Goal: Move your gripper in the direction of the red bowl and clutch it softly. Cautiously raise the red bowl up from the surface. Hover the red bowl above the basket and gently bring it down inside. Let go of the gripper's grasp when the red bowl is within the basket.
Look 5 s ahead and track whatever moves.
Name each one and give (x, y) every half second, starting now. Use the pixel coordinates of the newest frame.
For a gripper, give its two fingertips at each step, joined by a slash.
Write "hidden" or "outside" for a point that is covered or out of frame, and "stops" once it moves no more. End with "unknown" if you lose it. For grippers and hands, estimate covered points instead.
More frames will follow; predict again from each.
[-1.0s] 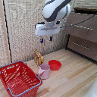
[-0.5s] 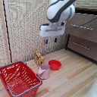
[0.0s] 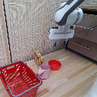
red bowl: (55, 65) (55, 65) (55, 65) (55, 65) (55, 65) (54, 64) (53, 59) (53, 50) (51, 41) (45, 37) (36, 40)
gripper: (65, 44)/(56, 45) (65, 51)/(56, 52) (65, 58)/(57, 58) (66, 64)/(57, 64) (65, 65)/(59, 66) (61, 65)/(60, 65) (61, 60)/(61, 61) (61, 49)/(61, 49) (60, 39)/(59, 40) (52, 37)/(52, 37) (43, 40)/(43, 40)

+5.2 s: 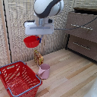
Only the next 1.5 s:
red bowl: (32, 42) (21, 49) (13, 62) (13, 71)
gripper: (39, 42)/(39, 42) (29, 48)/(29, 48) (22, 61)/(22, 61) (22, 68)/(21, 68)

